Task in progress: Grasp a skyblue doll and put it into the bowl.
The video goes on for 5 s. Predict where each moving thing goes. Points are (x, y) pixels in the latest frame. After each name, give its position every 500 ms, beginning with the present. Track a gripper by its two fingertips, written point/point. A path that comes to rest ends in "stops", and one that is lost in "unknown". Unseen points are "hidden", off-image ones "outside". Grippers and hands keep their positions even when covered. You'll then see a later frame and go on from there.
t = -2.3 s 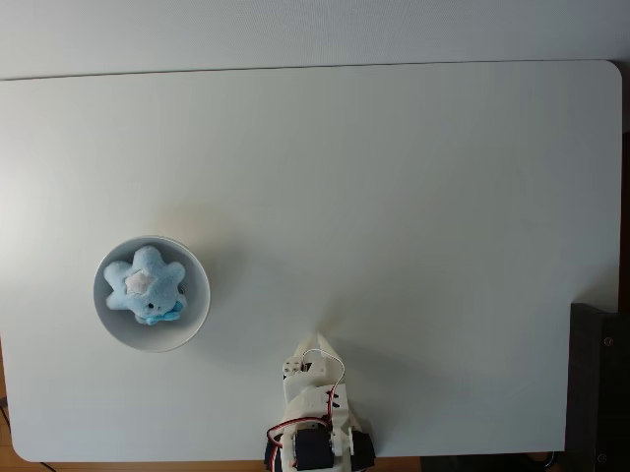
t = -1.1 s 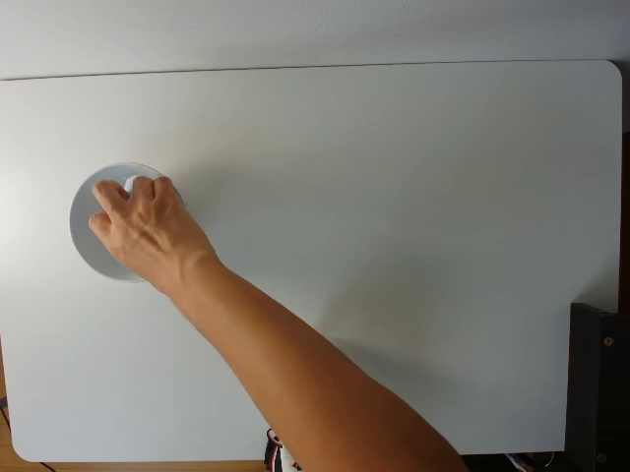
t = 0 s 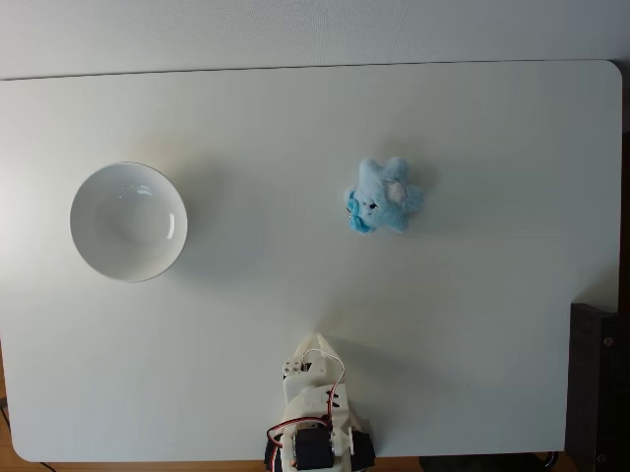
gripper: (316, 321)/(316, 321) (316, 321)/(316, 321) (316, 321)/(316, 321) (315, 310)/(315, 310) (338, 327)/(318, 326) (434, 317)/(331, 273) (453, 197)/(371, 153) (436, 182)/(370, 146) (417, 180)/(354, 152) (417, 178)/(356, 150) (417, 167)/(398, 159)

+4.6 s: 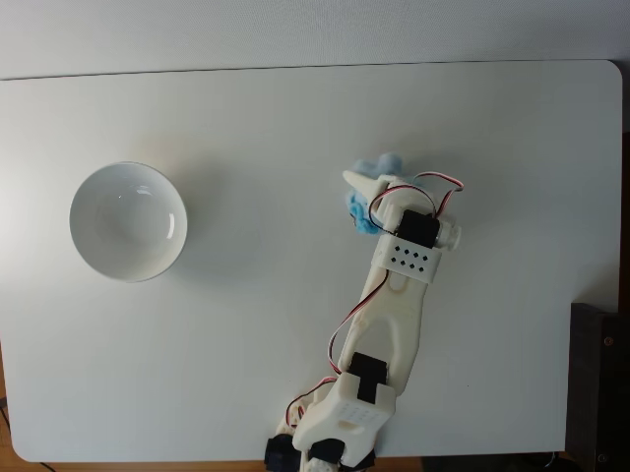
sky-blue plush doll: (382, 194) (399, 195) (432, 173) (297, 169) (162, 166) (60, 172) (42, 174) (33, 183) (31, 185) (76, 201) (132, 222)
gripper: (418, 175)/(360, 149) (420, 163)/(407, 157) (463, 135)/(445, 127) (377, 119)/(350, 116) (114, 125)/(84, 137) (27, 129)/(5, 142) (2, 137)/outside (1, 140)/outside (0, 142)/outside (5, 150)/outside (22, 157)/outside

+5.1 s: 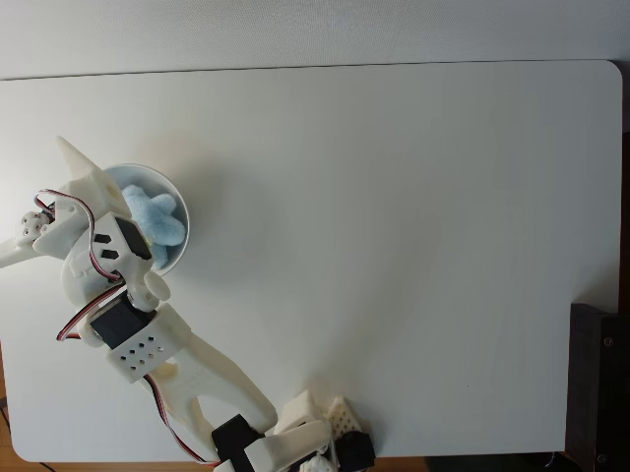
gripper: (32, 149)/outside (104, 115)/outside (331, 243)/(142, 253) (348, 361)/(267, 359) (339, 341)/(281, 338) (323, 329)/(279, 329) (316, 324)/(279, 326) (315, 315)/(280, 317) stops

